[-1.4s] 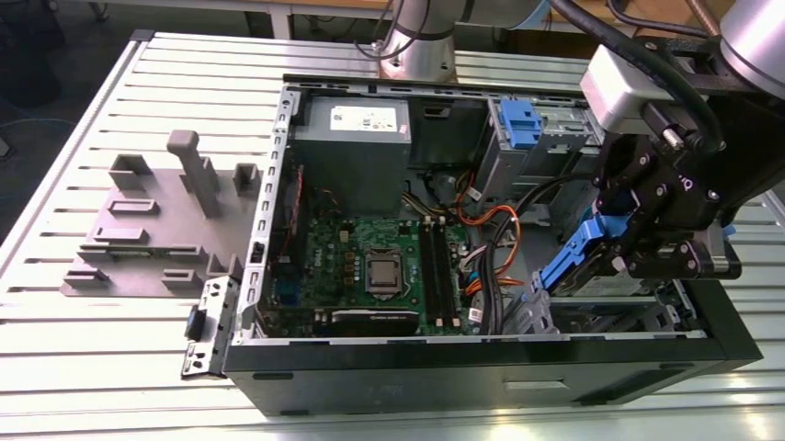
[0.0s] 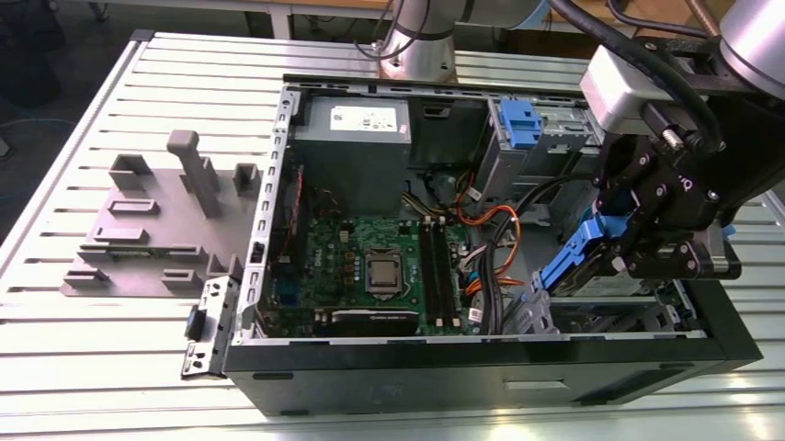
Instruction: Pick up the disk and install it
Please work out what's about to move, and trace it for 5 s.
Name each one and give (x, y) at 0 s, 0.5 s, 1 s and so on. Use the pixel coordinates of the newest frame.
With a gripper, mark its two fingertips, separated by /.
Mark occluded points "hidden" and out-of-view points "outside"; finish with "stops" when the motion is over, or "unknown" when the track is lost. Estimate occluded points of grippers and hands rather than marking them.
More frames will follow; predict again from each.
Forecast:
hard disk in blue caddy: (627, 256) (627, 256) (627, 257) (627, 257) (627, 257) (626, 257) (624, 258) (621, 260) (618, 263) (614, 266) (610, 269)
gripper: (591, 240)/(602, 269) (591, 241)/(602, 269) (591, 241)/(602, 269) (591, 241)/(602, 269) (591, 241)/(602, 269) (591, 241)/(602, 269) (590, 242)/(600, 270) (587, 245)/(597, 273) (585, 248)/(595, 276) (583, 251)/(592, 278) (580, 253)/(590, 281)

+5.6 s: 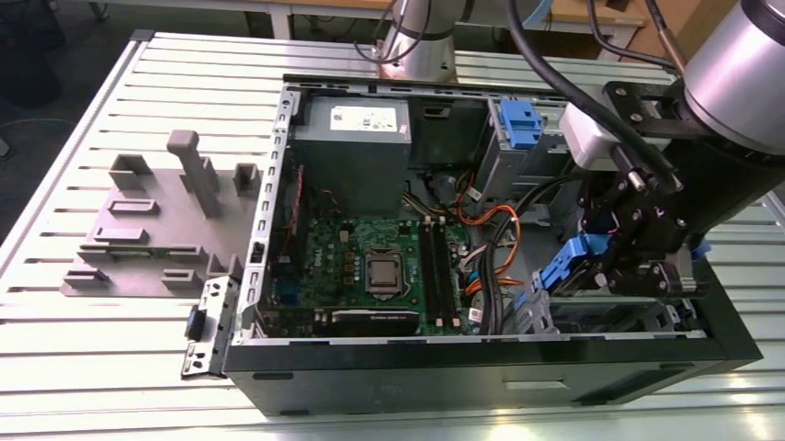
hard disk in blue caddy: (606, 273) (605, 273) (593, 285) (576, 301) stops
gripper: (578, 256)/(587, 283) (577, 257)/(587, 284) (577, 257)/(587, 285) (576, 250)/(590, 291) (576, 250)/(590, 291) (577, 257)/(587, 284) (581, 269)/(582, 273) stops

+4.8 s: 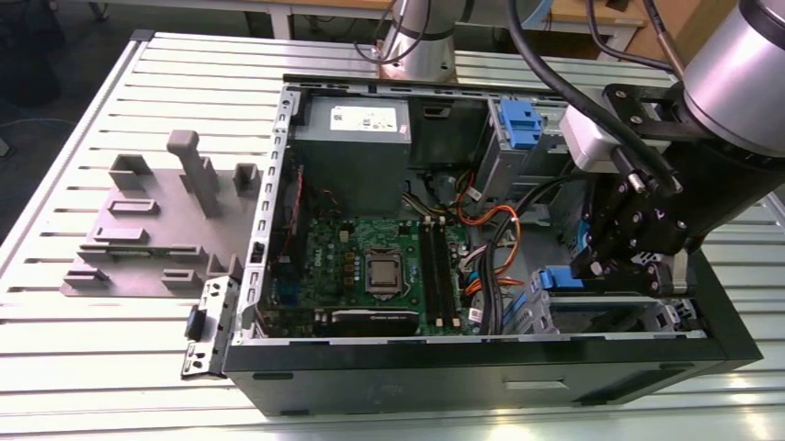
gripper: (583, 271)/(583, 272) (593, 271)/(593, 272) (606, 271)/(606, 272) (606, 271)/(607, 272) (610, 271)/(610, 271) (614, 269)/(615, 269) (616, 266)/(616, 266) (616, 263)/(616, 264) (618, 260)/(618, 261) (620, 257)/(621, 257) (624, 255)/(625, 256)

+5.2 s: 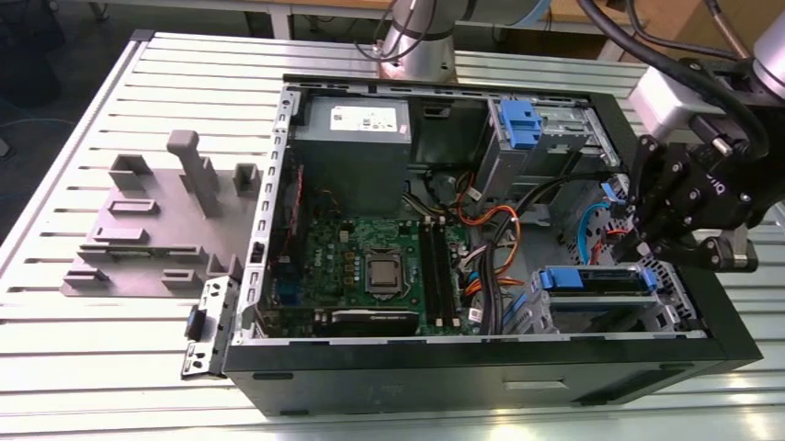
gripper: (626, 254)/(626, 255) (630, 251)/(630, 251) (632, 245)/(632, 246) (634, 240)/(634, 240) (636, 237)/(636, 237) (639, 234)/(639, 235) stops

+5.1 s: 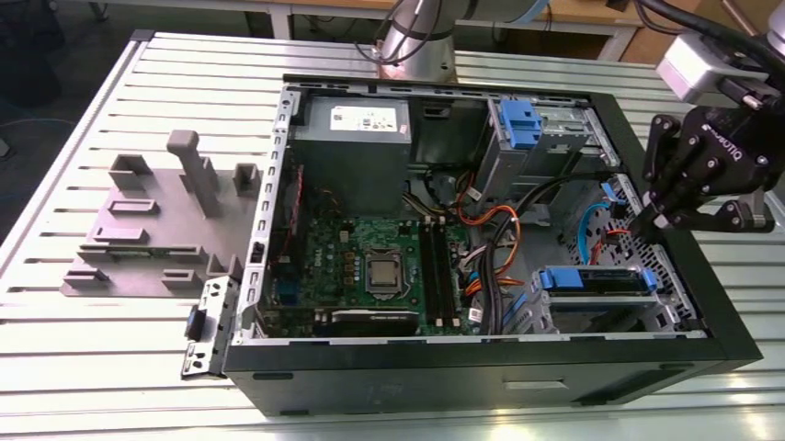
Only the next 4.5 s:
gripper: (642, 230)/(642, 231) (642, 229)/(643, 229) (643, 228)/(643, 230) (638, 221)/(648, 237) (636, 216)/(653, 243) stops

